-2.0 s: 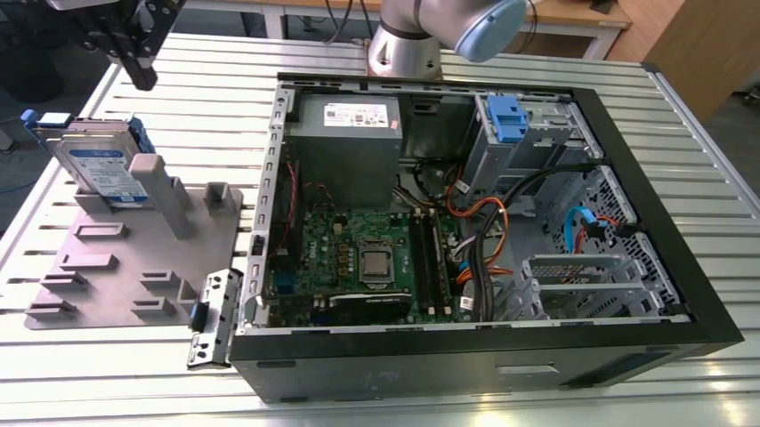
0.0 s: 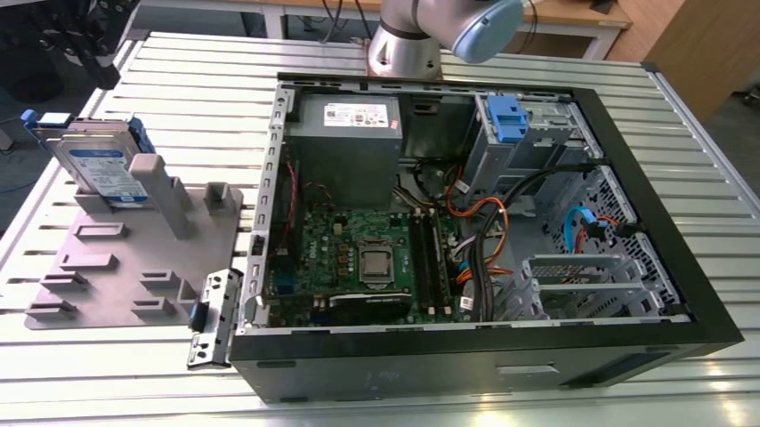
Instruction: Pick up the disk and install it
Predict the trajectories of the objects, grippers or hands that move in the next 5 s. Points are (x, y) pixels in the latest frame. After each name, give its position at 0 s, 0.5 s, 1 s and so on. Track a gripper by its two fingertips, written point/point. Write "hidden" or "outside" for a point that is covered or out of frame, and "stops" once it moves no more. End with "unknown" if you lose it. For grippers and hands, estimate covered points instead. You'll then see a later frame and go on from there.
black robot gripper: (107, 87)/(113, 79) (95, 87)/(101, 79) (84, 87)/(90, 79) (77, 87)/(83, 79) (74, 87)/(80, 79) (72, 87)/(78, 79) (69, 90)/(75, 82) (67, 94)/(73, 87) (69, 100)/(75, 93) (72, 107)/(78, 99) (73, 114)/(79, 106)

